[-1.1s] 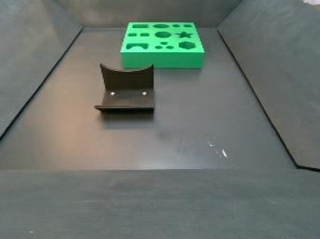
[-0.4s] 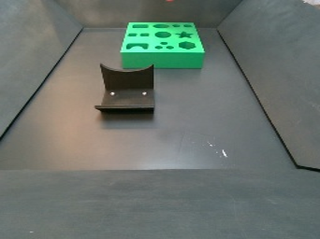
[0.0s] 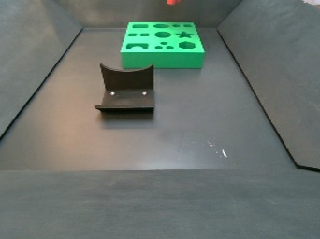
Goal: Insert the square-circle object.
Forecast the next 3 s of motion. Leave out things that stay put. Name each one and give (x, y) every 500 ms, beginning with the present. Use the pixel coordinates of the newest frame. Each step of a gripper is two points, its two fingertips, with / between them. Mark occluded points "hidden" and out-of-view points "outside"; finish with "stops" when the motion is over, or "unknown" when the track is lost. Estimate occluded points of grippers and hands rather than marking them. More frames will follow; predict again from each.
red two-pronged square-circle peg: (174, 0) (178, 0) (181, 3) (180, 3) (183, 6) (185, 10) (186, 16)
robot gripper: outside outside outside outside (182, 2)/(182, 0) (184, 7)/(185, 3) (185, 13)/(185, 10)

